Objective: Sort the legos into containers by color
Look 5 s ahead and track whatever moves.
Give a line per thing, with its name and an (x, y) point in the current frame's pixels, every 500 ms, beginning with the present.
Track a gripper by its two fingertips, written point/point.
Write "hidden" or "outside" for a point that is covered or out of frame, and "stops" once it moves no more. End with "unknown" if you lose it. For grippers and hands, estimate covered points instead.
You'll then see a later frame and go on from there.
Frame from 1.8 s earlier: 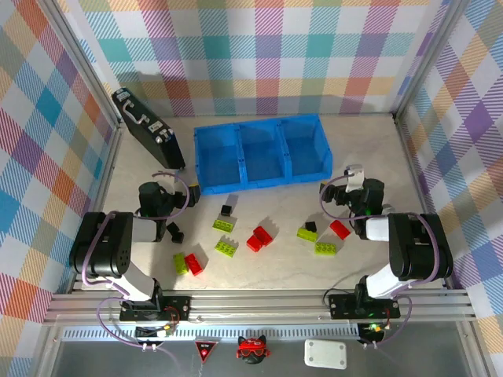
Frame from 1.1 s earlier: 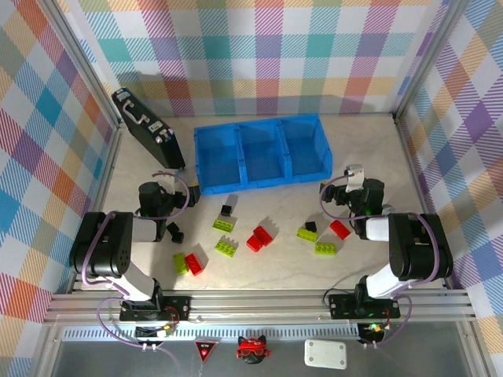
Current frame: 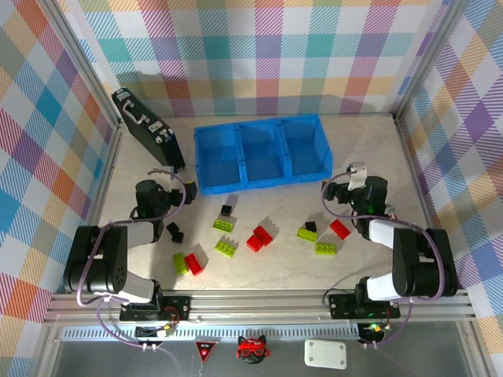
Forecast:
lime green lego brick: (307, 234) (307, 234) (307, 234) (307, 234) (307, 234) (307, 235) (306, 235) (305, 234) (294, 218) (273, 188) (257, 165)
robot's left gripper: (166, 180)/(191, 182) (148, 171)/(175, 165) (138, 190)/(166, 178) (146, 196)/(175, 188) (146, 192)/(174, 185) stops
robot's right gripper: (326, 180)/(351, 177) (334, 178)/(359, 178) (328, 195)/(347, 202) (314, 211)/(333, 217) (309, 223)/(330, 230) (297, 227)/(319, 236) (296, 230)/(316, 239) (297, 230)/(315, 238) (294, 223)/(311, 230) (270, 180)/(288, 186) (254, 162)/(271, 166)

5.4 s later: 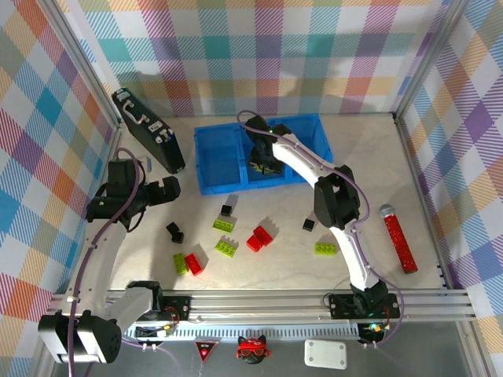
robot's left gripper: (144, 192)/(173, 185) (144, 192)/(173, 185) (144, 192)/(173, 185) (145, 193)/(174, 186) (142, 194)/(171, 187) (136, 194)/(166, 187) stops
robot's right gripper: (256, 165)/(273, 170) (255, 163)/(274, 168) (263, 151)/(284, 157) (278, 175)/(300, 178) (286, 196)/(308, 197) (297, 218)/(320, 218) (311, 241)/(333, 244) (310, 249)/(339, 254) (309, 250)/(335, 254) (312, 250)/(333, 252) (311, 249)/(331, 252)

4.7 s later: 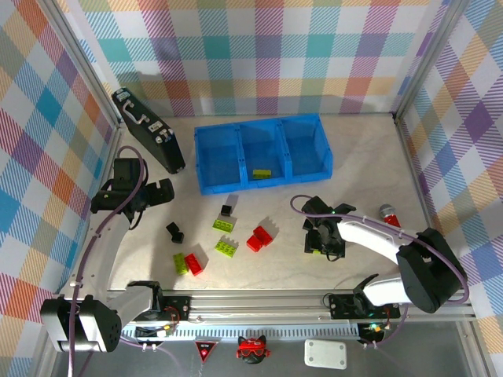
lime green lego brick: (324, 248) (322, 245) (301, 206) (272, 171) (261, 158) (260, 161) (261, 165) stops
robot's left gripper: (135, 197)/(165, 190) (135, 197)/(165, 190) (134, 197)/(164, 189) (133, 196)/(164, 188) (133, 196)/(163, 188) (133, 196)/(163, 188) (133, 196)/(164, 188) (134, 196)/(164, 188) (148, 198)/(175, 191) (160, 208)/(186, 199) (164, 210)/(190, 201)
robot's right gripper: (312, 250)/(332, 253) (310, 247)/(330, 249) (291, 209)/(310, 210) (260, 170)/(278, 169) (249, 158)/(267, 159) (256, 161)/(273, 163) (255, 162)/(274, 165) (257, 142)/(278, 145) (277, 176)/(302, 177) (272, 188)/(297, 189) (271, 183)/(295, 184)

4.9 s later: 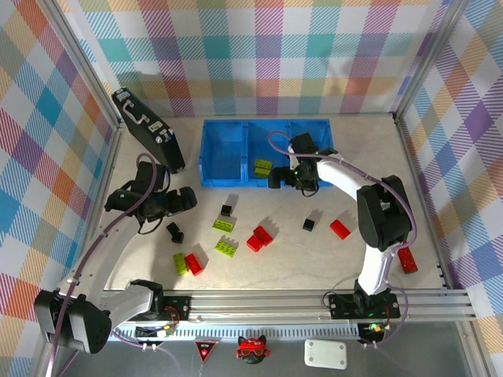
robot's left gripper: (164, 210)/(190, 201) (171, 211)/(197, 205) (199, 210)/(225, 211) (208, 216)/(230, 219) (213, 218)/(233, 224) (213, 219)/(233, 227) (214, 221)/(232, 229) (214, 224)/(230, 230) (222, 213)/(237, 219) (250, 168)/(266, 172) (263, 145)/(279, 148)
robot's right gripper: (272, 186)/(296, 187) (270, 185)/(292, 187) (286, 200)/(311, 200) (291, 203)/(317, 202) (292, 204)/(318, 201) (294, 204)/(319, 202) (294, 206)/(320, 203) (295, 206)/(321, 204) (299, 203)/(326, 200) (306, 201)/(334, 199) (308, 204)/(336, 203)

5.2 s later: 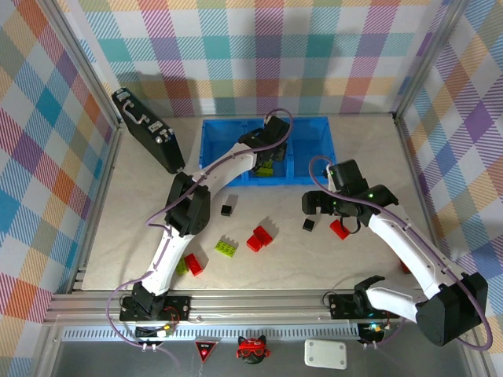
red lego brick: (340, 229) (340, 229) (340, 229) (340, 229) (340, 229) (340, 229) (340, 229) (340, 229) (340, 229) (339, 226) (328, 200)
robot's left gripper: (262, 146)/(277, 149) (257, 151)/(271, 153) (258, 151)/(276, 154) (261, 135)/(280, 138) (233, 177)/(252, 180) (192, 179)/(212, 182) (181, 184)/(201, 187) stops
robot's right gripper: (308, 204)/(336, 203) (307, 206)/(335, 206) (307, 207)/(335, 206) (308, 208)/(336, 207) (309, 210)/(334, 211) (329, 211)/(352, 224) (332, 215)/(349, 236) (333, 220)/(347, 240) (334, 222)/(346, 239) (336, 217)/(348, 232) (323, 199)/(336, 211)

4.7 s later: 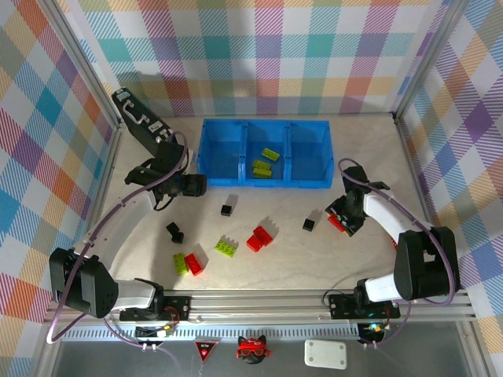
red lego brick: (338, 223) (319, 179) (309, 162) (306, 160) (305, 162) (305, 163) (305, 163) (305, 163) (305, 163) (305, 163) hidden
robot's left gripper: (180, 182)/(200, 184) (180, 182)/(200, 184) (179, 182)/(200, 184) (179, 182)/(199, 184) (179, 182)/(199, 184) (180, 183)/(200, 185) (184, 195)/(203, 194) (207, 227)/(226, 229) (241, 234)/(256, 241) (246, 239)/(260, 249) (250, 239)/(259, 246)
robot's right gripper: (332, 216)/(345, 229) (316, 180)/(329, 190) (303, 158)/(316, 165) (299, 157)/(314, 161) (296, 163)/(313, 165) (297, 155)/(317, 156) (299, 161)/(320, 162) (302, 190)/(322, 191) (310, 199)/(331, 201) (319, 199)/(339, 202) (320, 199)/(340, 202)

